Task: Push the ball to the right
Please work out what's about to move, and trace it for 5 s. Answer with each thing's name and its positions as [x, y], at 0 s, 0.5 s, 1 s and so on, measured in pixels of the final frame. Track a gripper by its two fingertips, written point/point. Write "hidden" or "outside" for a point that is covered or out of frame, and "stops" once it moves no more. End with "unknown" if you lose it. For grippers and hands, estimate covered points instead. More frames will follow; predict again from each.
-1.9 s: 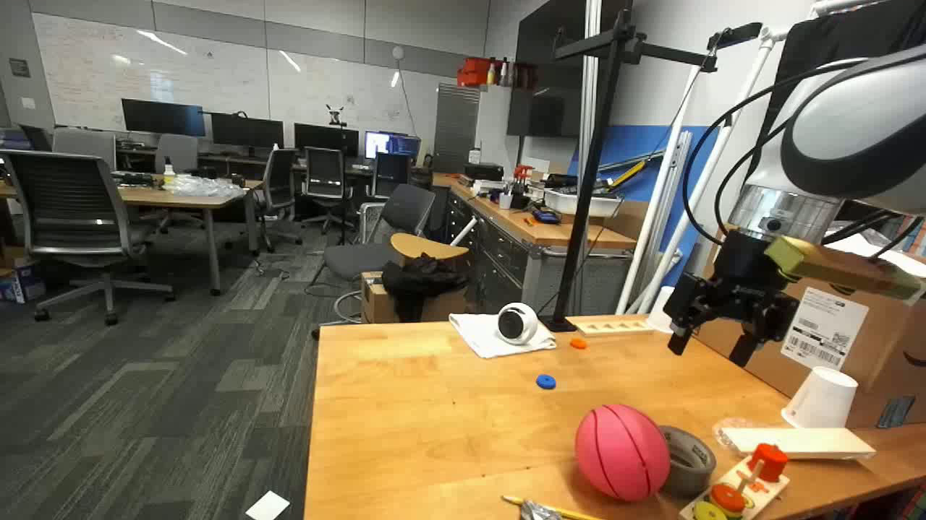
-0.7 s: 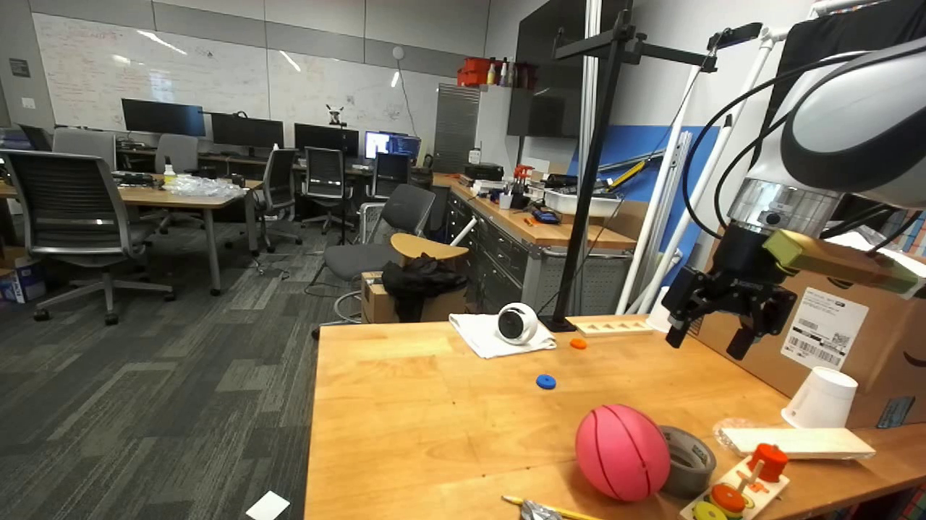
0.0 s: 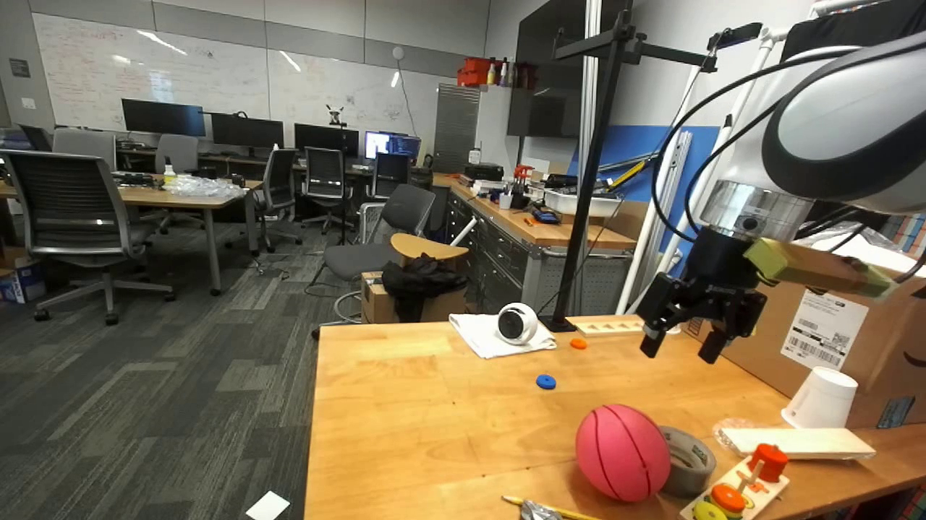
pink basketball: [622, 452] [622, 452] [622, 452] [623, 431] [618, 402] [609, 392] [601, 408] [604, 413] [612, 412] [619, 412] [598, 408]
gray duct tape roll: [679, 461] [679, 461] [679, 461] [685, 456] [690, 452] stops
gripper: [704, 358]/[650, 354] [621, 406]/[569, 415] [606, 485]/[574, 517] [628, 482]/outside [653, 345]/[632, 373] [646, 365]/[614, 394] [584, 393]/[545, 408] [578, 433]/[552, 448] [655, 427]/[643, 453] [636, 366]/[613, 393] [665, 316]/[636, 345]

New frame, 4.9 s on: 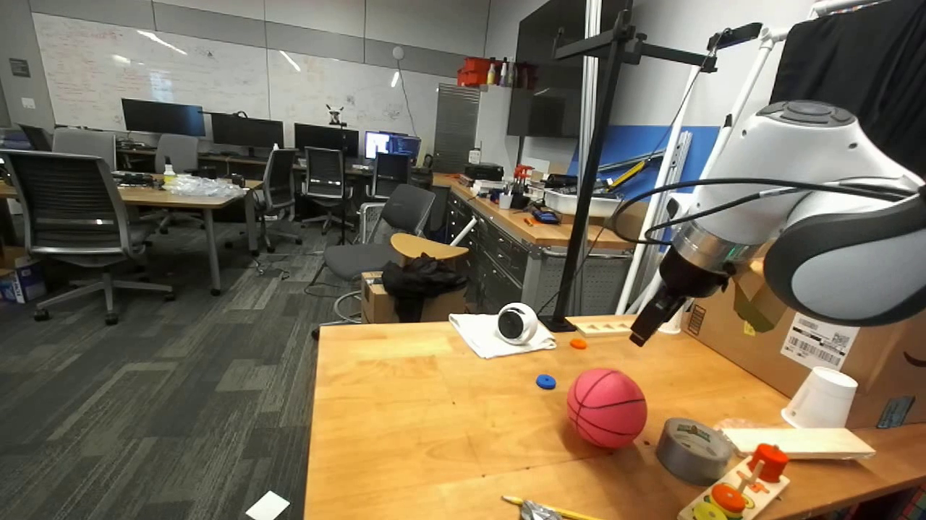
pink basketball: [606, 409] [573, 405] [530, 407] [559, 417] [587, 428] [628, 388] [641, 356] [655, 349] [677, 360] [697, 371] [674, 385]
gripper: [662, 313]/[635, 342] [613, 361]/[576, 382] [538, 405]/[498, 421] [461, 426]/[424, 451] [536, 457]/[507, 481] [614, 314]/[597, 342] [623, 300]/[595, 335] [604, 377]/[570, 414] [596, 398]/[562, 435] [625, 345]/[591, 372] [659, 328]/[625, 354]

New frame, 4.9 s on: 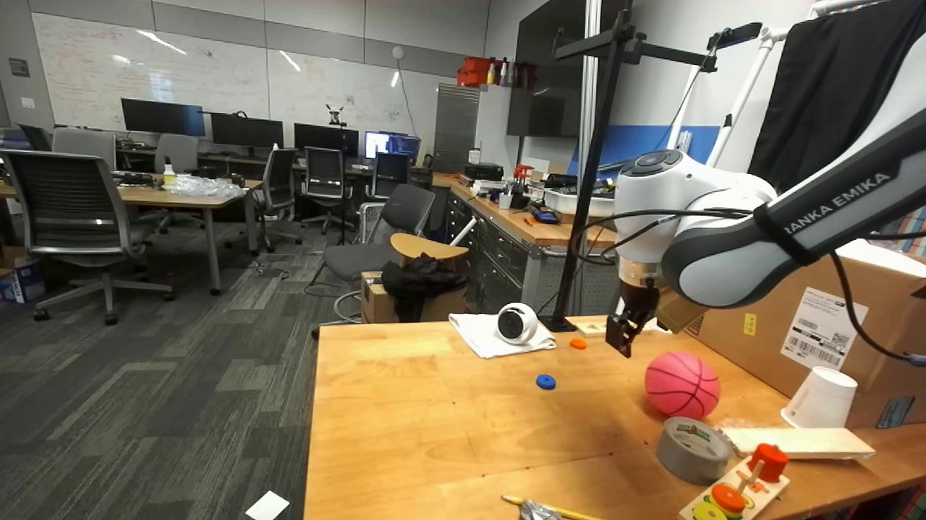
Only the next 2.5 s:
pink basketball: [681, 387] [625, 372] [596, 348] [607, 343] [646, 344] [688, 345]
gripper: [660, 327]/[626, 353] [652, 332]/[618, 359] [598, 346]/[566, 373] [598, 359]/[564, 382] [616, 358]/[580, 369] [710, 312]/[676, 330]

